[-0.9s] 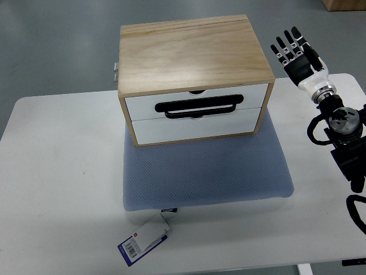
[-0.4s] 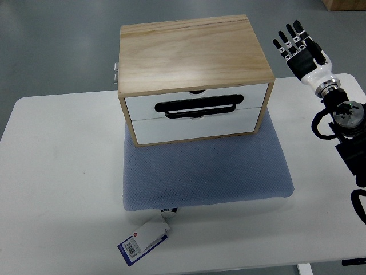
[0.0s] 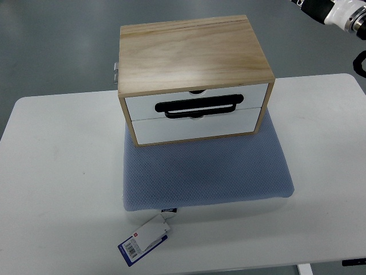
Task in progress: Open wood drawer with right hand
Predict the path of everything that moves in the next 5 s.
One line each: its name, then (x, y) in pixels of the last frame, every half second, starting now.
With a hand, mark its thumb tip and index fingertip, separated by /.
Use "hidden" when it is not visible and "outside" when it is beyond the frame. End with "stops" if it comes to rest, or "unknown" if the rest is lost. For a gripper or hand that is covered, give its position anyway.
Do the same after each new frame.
white-fronted wooden drawer with black handle: (197, 101) (197, 101) (197, 101) (197, 101) (197, 101) (197, 101) (197, 102) (198, 107) (200, 112) (201, 117) (200, 120)
black and white five-fingered robot hand: outside (226, 17)/(209, 0) (189, 105)/(154, 71) (195, 117)/(166, 84) (201, 130)/(178, 97) (207, 140)/(189, 109) (213, 147)/(193, 117) (217, 155)/(192, 126) (220, 164)/(192, 137) (222, 173)/(192, 148) (220, 179)/(188, 155)

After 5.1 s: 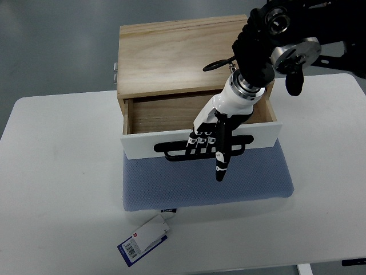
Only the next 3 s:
white-fronted wooden drawer with black handle: (200, 121) (202, 124) (205, 127) stops
black and white five-fingered robot hand: (219, 180)/(187, 156) (224, 184)/(190, 160) (233, 189)/(197, 164) (222, 164)/(183, 136) outside outside (313, 6)/(307, 7)

